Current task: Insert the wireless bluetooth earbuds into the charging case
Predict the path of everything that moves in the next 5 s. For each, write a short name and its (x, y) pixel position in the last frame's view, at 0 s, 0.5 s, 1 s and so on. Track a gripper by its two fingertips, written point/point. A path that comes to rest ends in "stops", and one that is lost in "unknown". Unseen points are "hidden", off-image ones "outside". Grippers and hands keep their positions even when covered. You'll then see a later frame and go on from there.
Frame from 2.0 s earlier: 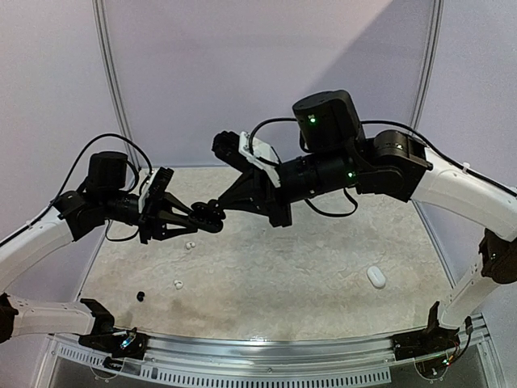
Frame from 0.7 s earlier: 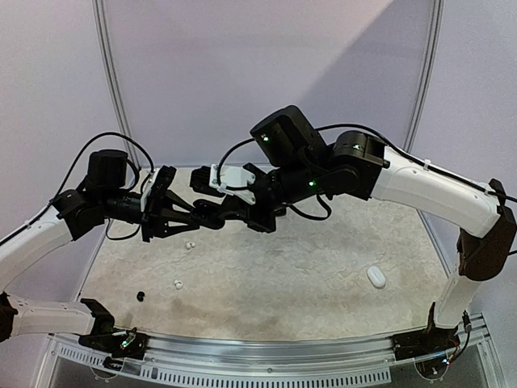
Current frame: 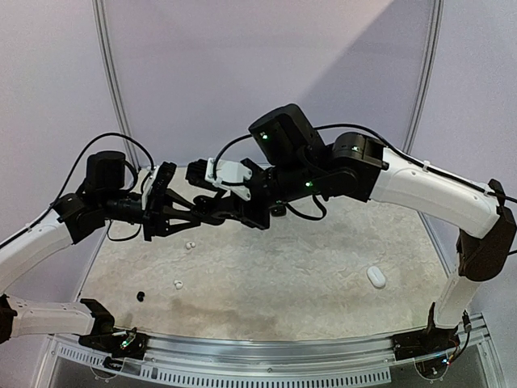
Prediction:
black charging case: (208, 210) (207, 181) (202, 163) (199, 156) (198, 155) (201, 162) (203, 169) (204, 169) (202, 162) (200, 156) (198, 153)
black earbud: (216, 214) (216, 183) hidden hidden hidden hidden hidden hidden (208, 160) (208, 158) (207, 155)
robot's left gripper: (201, 213)/(200, 221) (199, 185)/(199, 192) (194, 163)/(193, 168) (193, 159)/(192, 164) (192, 158)/(192, 163) (195, 165)/(194, 172) (197, 175)/(197, 184) (198, 176)/(197, 184) (195, 170)/(195, 176) (194, 164)/(193, 170) (193, 159)/(192, 165)
robot's right gripper: (214, 213)/(215, 201) (238, 160)/(254, 137) (214, 166)/(222, 153) (207, 167)/(212, 159) (204, 161)/(208, 152) (203, 160)/(212, 147) (202, 164)/(212, 152) (201, 166)/(212, 151) (212, 178)/(221, 163) (211, 165)/(216, 155) (208, 167)/(212, 158)

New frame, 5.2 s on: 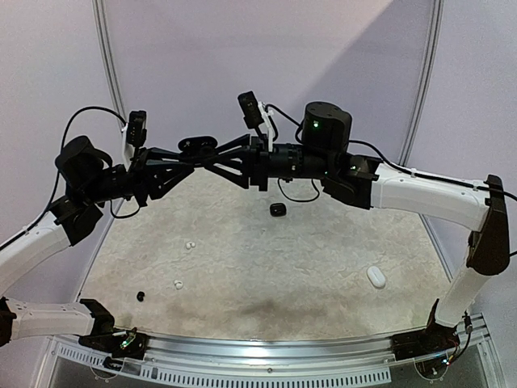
black charging case: (198, 151) (199, 155) (202, 162) (205, 175) (205, 176) (206, 180) (206, 184) (207, 187) (207, 187) (207, 185) (211, 184)
black earbud: (207, 154) hidden hidden hidden hidden hidden hidden (215, 190) (215, 192) (215, 189) (219, 187)
robot's left gripper: (193, 159)/(192, 165) (194, 158)/(193, 164) (197, 167)/(196, 175) (199, 176)/(198, 184) (199, 177)/(198, 185) (199, 181)/(199, 191) (200, 189)/(199, 199) (199, 190)/(199, 199) (200, 192)/(199, 200) (200, 189)/(199, 197) (198, 179)/(198, 199)
robot's right gripper: (207, 163)/(210, 155) (203, 167)/(207, 157) (202, 159)/(208, 149) (202, 169)/(210, 152) (204, 183)/(216, 164) (204, 185)/(216, 168) (206, 175)/(216, 162) (208, 179)/(213, 170) (208, 180)/(210, 176) stops

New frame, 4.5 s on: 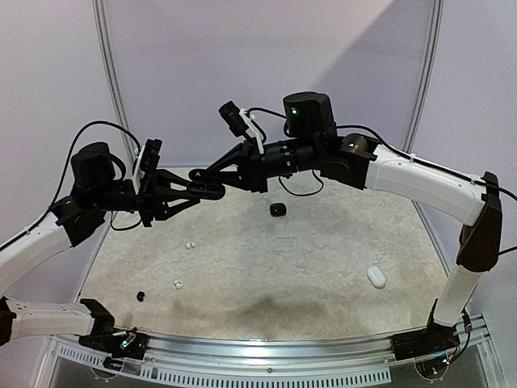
black charging case: (207, 184) (211, 184) (223, 182) (232, 194) (236, 204) (238, 204) (239, 203) (241, 203) stops
black earbud: (141, 297) (141, 297) (141, 297) (141, 297) (141, 297) (143, 298) (146, 299) (147, 302) stops
black earbud: (215, 188) (219, 187) (230, 186) (239, 197) (242, 207) (244, 207) (246, 206) (247, 207) stops
robot's left gripper: (200, 188)/(199, 197) (198, 179)/(198, 199) (193, 191)/(195, 216) (152, 253)/(154, 267) (125, 285)/(128, 292) (134, 288)/(136, 294) (141, 289)/(143, 296) (148, 295)/(148, 300) (147, 301)/(147, 305) stops
robot's right gripper: (207, 176)/(209, 173) (210, 179)/(211, 176) (225, 173)/(228, 169) (234, 188)/(236, 184) (238, 199)/(239, 194) (239, 197)/(241, 193) (240, 195)/(242, 191) (241, 196)/(244, 192) stops

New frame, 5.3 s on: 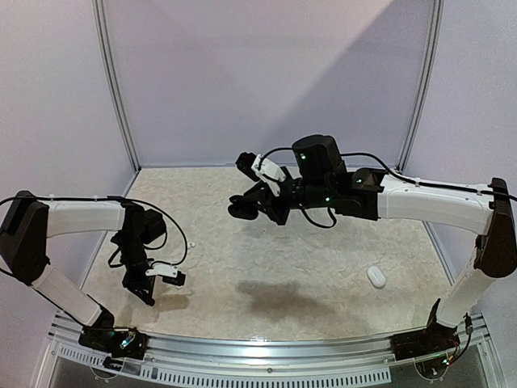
black charging case: (243, 208) (243, 208) (244, 207) (244, 207) (244, 208) (245, 208) (243, 209) (235, 210) (228, 206) (220, 207) (217, 212)
black earbud: (150, 302) (150, 302) (150, 302) (149, 303) (149, 304) (149, 305) (162, 267) (181, 220) (197, 211) (202, 213) (200, 208)
black earbud: (250, 211) (250, 211) (250, 210) (250, 211) (251, 211) (251, 212) (249, 212) (242, 213) (235, 210) (226, 211) (223, 216)
robot's left gripper: (149, 300)/(148, 304) (152, 294)/(151, 299) (151, 295)/(150, 300) (150, 294)/(148, 302) (147, 300)/(145, 307) (145, 303)/(145, 305) (157, 260)/(156, 262) (175, 211)/(175, 213) (194, 213)/(194, 215) (198, 215)/(198, 216) (190, 203)/(190, 205)
robot's right gripper: (244, 200)/(246, 196) (244, 201)/(246, 197) (244, 200)/(246, 195) (244, 200)/(246, 195) (245, 201)/(247, 197) (245, 202)/(247, 197) (244, 201)/(246, 197) (236, 205)/(238, 201) (229, 200)/(231, 195) (219, 203)/(221, 199) (217, 209)/(218, 204)

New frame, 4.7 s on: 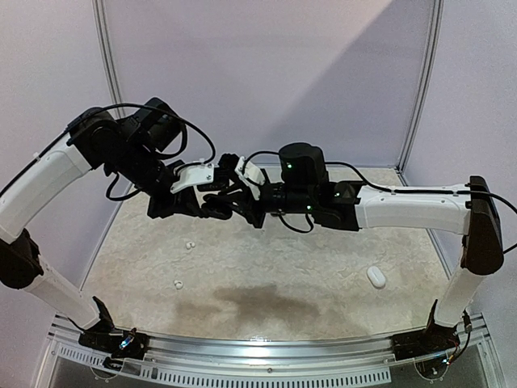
black earbud: (204, 213) (198, 205) (202, 206) (204, 208) (204, 207) (204, 207) (203, 205) (202, 202) (201, 204) (227, 276) (233, 333)
robot's left gripper: (197, 212)/(197, 214) (191, 204)/(191, 205) (197, 211)/(197, 213) (198, 206)/(198, 208) (199, 199)/(199, 201) (197, 205)/(197, 207) (198, 203)/(198, 205) (200, 205)/(200, 206) (198, 201)/(197, 206) (195, 200)/(195, 205) (193, 195)/(194, 207)

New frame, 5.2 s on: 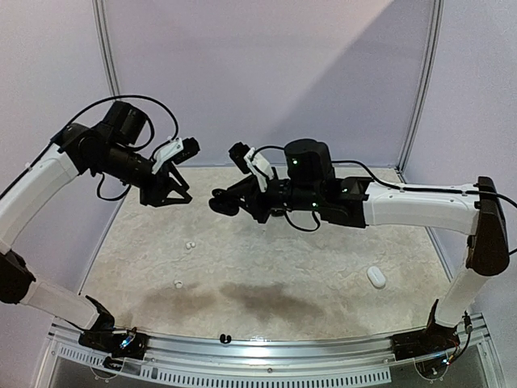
black charging case: (225, 202) (220, 191) (214, 184) (213, 185) (212, 185) (212, 189) (211, 194) (207, 193) (210, 196) (206, 194) (184, 183)
black earbud: (231, 206) (227, 195) (222, 188) (221, 189) (221, 189) (220, 193) (219, 198) (215, 196) (218, 199) (214, 196) (192, 184)
robot's left gripper: (188, 190)/(190, 201) (202, 190)/(201, 212) (207, 182)/(204, 199) (210, 188)/(207, 201) (210, 189)/(208, 198) (210, 194)/(209, 203) (209, 204)/(208, 213) (205, 199)/(205, 207) (209, 203)/(209, 210) (205, 199)/(206, 206) (179, 192)/(181, 197)
robot's right gripper: (225, 195)/(228, 192) (220, 183)/(222, 178) (214, 176)/(216, 171) (213, 176)/(215, 171) (212, 176)/(214, 171) (210, 179)/(214, 169) (204, 189)/(212, 178) (198, 182)/(205, 171) (194, 178)/(200, 166) (202, 164)/(213, 155) (225, 245)/(235, 236)

